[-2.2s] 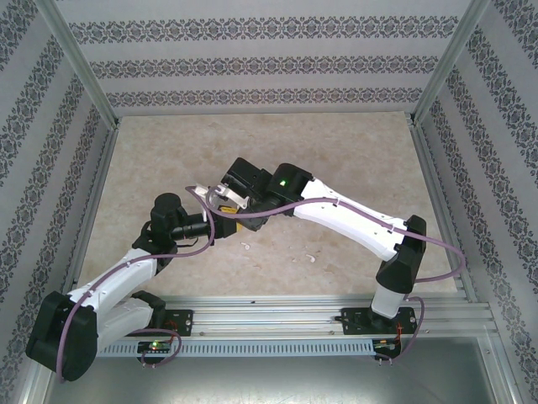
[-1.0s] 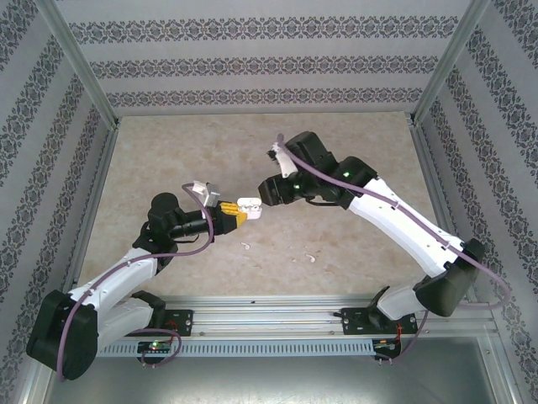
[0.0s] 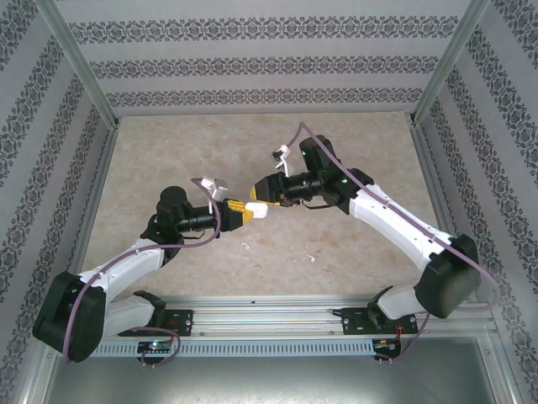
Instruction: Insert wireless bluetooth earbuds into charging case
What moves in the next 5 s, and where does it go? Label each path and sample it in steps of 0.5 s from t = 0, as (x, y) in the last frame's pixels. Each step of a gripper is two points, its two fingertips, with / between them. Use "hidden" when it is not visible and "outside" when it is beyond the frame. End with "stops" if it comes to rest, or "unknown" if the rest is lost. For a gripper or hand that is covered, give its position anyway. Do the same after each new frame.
white rectangular charging case: (256, 210) (242, 197) (233, 189) hidden hidden hidden hidden hidden (233, 189) stops
white rounded charging case: hidden (318, 189) (318, 189) (318, 189) (316, 189) (308, 190) (305, 193) (301, 195) (297, 197) stops
robot's left gripper: (251, 208)/(252, 211) (239, 190)/(241, 191) (228, 193)/(232, 191) (211, 186)/(225, 184) (243, 198)/(255, 198) (249, 200)/(261, 199) (245, 209)/(257, 208) (244, 209)/(255, 208) stops
robot's right gripper: (250, 197)/(257, 199) (283, 203)/(294, 205) (312, 224)/(326, 229) (320, 196)/(336, 201) (313, 181)/(329, 186) (301, 186)/(316, 189) (283, 202)/(298, 208) (291, 174)/(307, 178) (287, 196)/(308, 202) (285, 193)/(302, 199) (288, 196)/(300, 199)

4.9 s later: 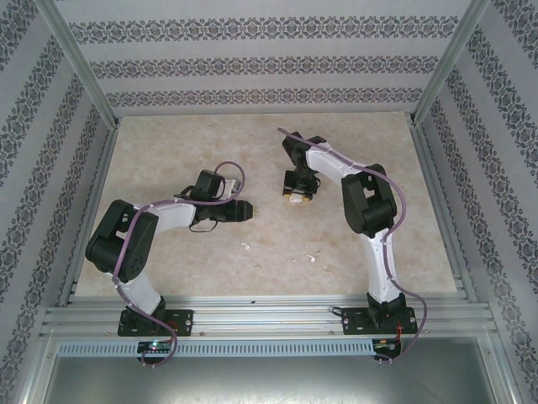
white rounded charging case: (296, 198) (293, 205) hidden hidden (270, 197) (265, 193) (263, 191) (261, 189) hidden hidden (257, 178)
robot's left gripper: (242, 213)/(254, 212) (244, 203)/(256, 208) (256, 194)/(264, 201) (259, 195)/(264, 200) (262, 193)/(267, 198) (263, 200)/(267, 205) (267, 191)/(269, 193) (266, 189)/(268, 191) (262, 187)/(267, 191) (265, 186)/(266, 187) (258, 179)/(260, 180)
robot's right gripper: (289, 196)/(300, 198) (286, 201)/(297, 205) (259, 194)/(270, 198) (258, 194)/(268, 199) (261, 193)/(270, 199) (258, 187)/(266, 193) (256, 187)/(264, 193) (255, 185)/(263, 191) (255, 187)/(263, 193) (255, 183)/(265, 190) (280, 176)/(291, 184)

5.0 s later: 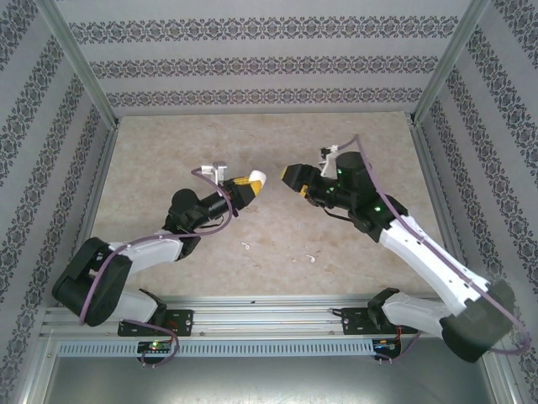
white rounded charging case: (257, 178) (264, 181) (266, 182) (266, 183) (267, 188) (268, 194) (269, 197) (267, 198) (261, 198) (245, 197) (228, 196)
robot's left gripper: (258, 180)/(260, 181) (266, 180)/(266, 181) (268, 184)/(268, 185) (268, 184)/(268, 185) (270, 186)/(269, 189) (253, 182)/(256, 195) (266, 192)/(266, 202) (270, 197)/(269, 204) (270, 201)/(269, 202) (265, 203)/(265, 205) (245, 203)/(246, 205)
robot's right gripper: (280, 176)/(291, 184) (280, 170)/(288, 174) (269, 172)/(276, 175) (263, 180)/(267, 181) (268, 182)/(270, 183) (274, 185)/(277, 183) (268, 194)/(270, 191) (266, 195)/(268, 193) (267, 193)/(269, 189) (269, 188)/(275, 185) (270, 211)/(283, 210)

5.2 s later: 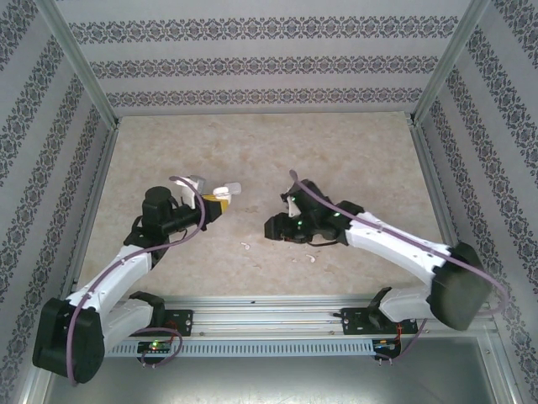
white rounded charging case: (222, 195) (207, 203) (196, 210) (198, 211) (201, 213) (203, 214) (206, 213) (209, 207) stops
white wireless earbud: (245, 246) hidden hidden hidden hidden hidden (254, 237) (253, 238) hidden hidden (253, 237)
robot's left gripper: (224, 199)/(226, 200) (198, 210)/(200, 210) (197, 214)/(200, 215) (200, 216)/(203, 217) (203, 218)/(206, 218) (205, 219)/(207, 219) (206, 220)/(209, 221) (213, 210)/(215, 211) stops
robot's right gripper: (264, 234)/(276, 235) (219, 257)/(228, 257) (239, 245)/(247, 245) (247, 241)/(259, 240) (251, 243)/(266, 246) (245, 235)/(259, 237) (242, 223)/(257, 223) (249, 233)/(263, 234) (248, 238)/(261, 239) (248, 239)/(260, 239) (244, 234)/(254, 233)

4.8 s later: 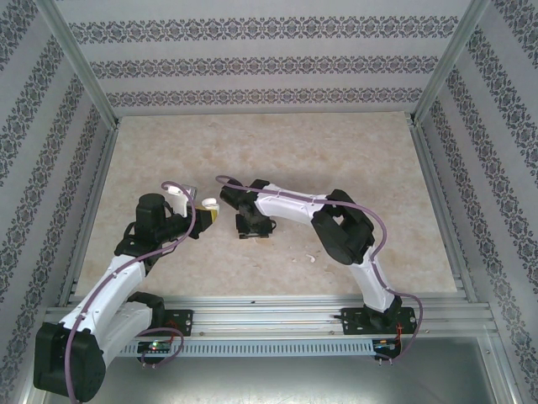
white rounded charging case: (210, 205) (212, 206) (216, 204) (220, 202) (248, 193) (258, 185) stops
white wireless earbud: (253, 237) (253, 238) (261, 232) (271, 225) hidden hidden hidden hidden hidden hidden hidden
robot's left gripper: (212, 210)/(214, 211) (213, 211)/(215, 212) (214, 214)/(215, 215) (222, 207)/(224, 208) (253, 194)/(254, 196) (265, 188)/(266, 191) (264, 185)/(266, 187) (263, 184)/(265, 187) stops
robot's right gripper: (246, 237)/(257, 237) (245, 235)/(254, 234) (250, 236)/(254, 235) (264, 223)/(268, 223) (280, 195)/(283, 195) (266, 179)/(268, 180) (258, 175)/(260, 175) stops

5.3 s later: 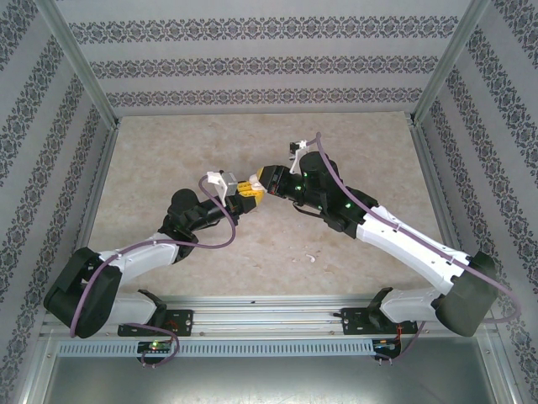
robot's right gripper: (258, 174)/(259, 175) (256, 174)/(258, 174) (255, 175)/(257, 176) (253, 177)/(255, 178) (255, 178)/(257, 179) (257, 181)/(260, 182) (259, 183)/(264, 185) (259, 183)/(269, 185) (254, 187)/(266, 190) (250, 185)/(262, 187) (248, 184)/(261, 186)

